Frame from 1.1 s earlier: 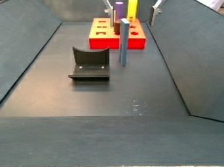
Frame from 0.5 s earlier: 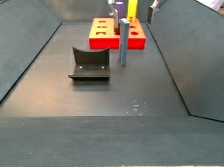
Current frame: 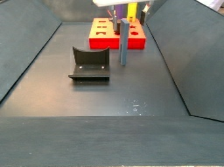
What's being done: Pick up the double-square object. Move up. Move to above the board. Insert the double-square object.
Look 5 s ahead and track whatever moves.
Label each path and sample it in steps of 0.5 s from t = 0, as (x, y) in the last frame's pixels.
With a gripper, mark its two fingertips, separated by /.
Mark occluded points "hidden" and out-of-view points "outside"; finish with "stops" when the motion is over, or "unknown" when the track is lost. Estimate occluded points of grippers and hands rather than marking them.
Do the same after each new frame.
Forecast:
blue double-square peg: (124, 42) (126, 42) (127, 42) (126, 41) (126, 36) (131, 22) (141, 7) (138, 2) (133, 1) hidden hidden
gripper: (117, 29)/(141, 25) (117, 37)/(139, 33) (123, 36)/(133, 34) (121, 36)/(131, 35) (121, 30)/(132, 28) (126, 14)/(138, 13) outside outside outside outside outside

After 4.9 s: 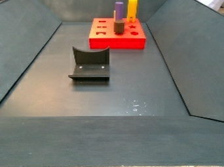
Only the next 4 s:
blue double-square peg: hidden hidden hidden (104, 3) (100, 5) (101, 6) (101, 8) (101, 9) (102, 10)
gripper: outside outside outside outside outside outside outside outside (99, 1)/(99, 3)

